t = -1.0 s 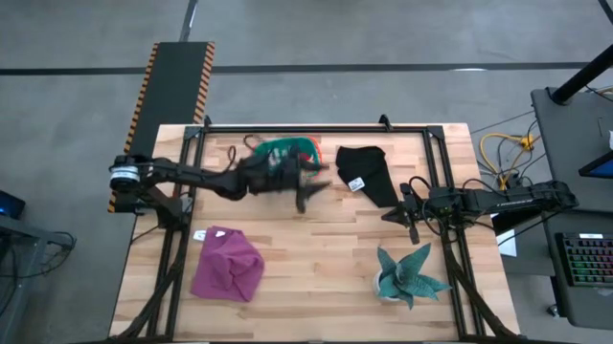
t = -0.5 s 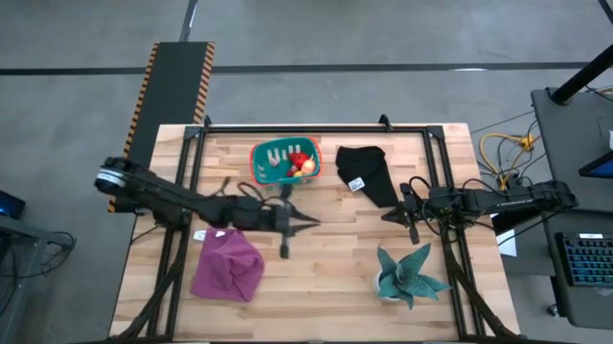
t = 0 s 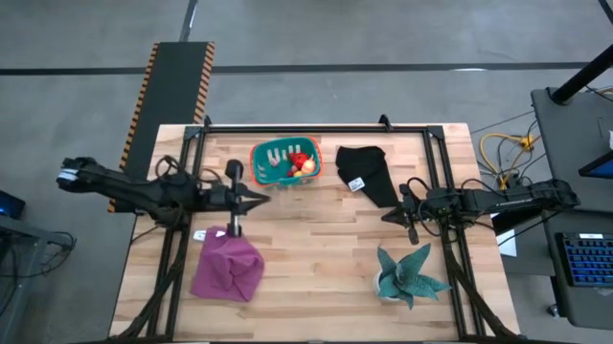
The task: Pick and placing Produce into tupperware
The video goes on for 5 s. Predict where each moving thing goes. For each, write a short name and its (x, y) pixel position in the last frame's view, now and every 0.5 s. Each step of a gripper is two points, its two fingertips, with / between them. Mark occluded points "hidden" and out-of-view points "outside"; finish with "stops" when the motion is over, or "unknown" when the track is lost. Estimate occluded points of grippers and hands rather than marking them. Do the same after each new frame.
robot's left gripper: (266, 195)/(266, 195) (246, 177)/(246, 177) (245, 191)/(245, 191) (237, 195)/(237, 195) (243, 203)/(243, 203) stops
robot's right gripper: (381, 219)/(381, 219) (381, 219)/(381, 219) (380, 219)/(380, 219) (380, 218)/(380, 218) (378, 214)/(378, 214) (382, 207)/(382, 207) stops

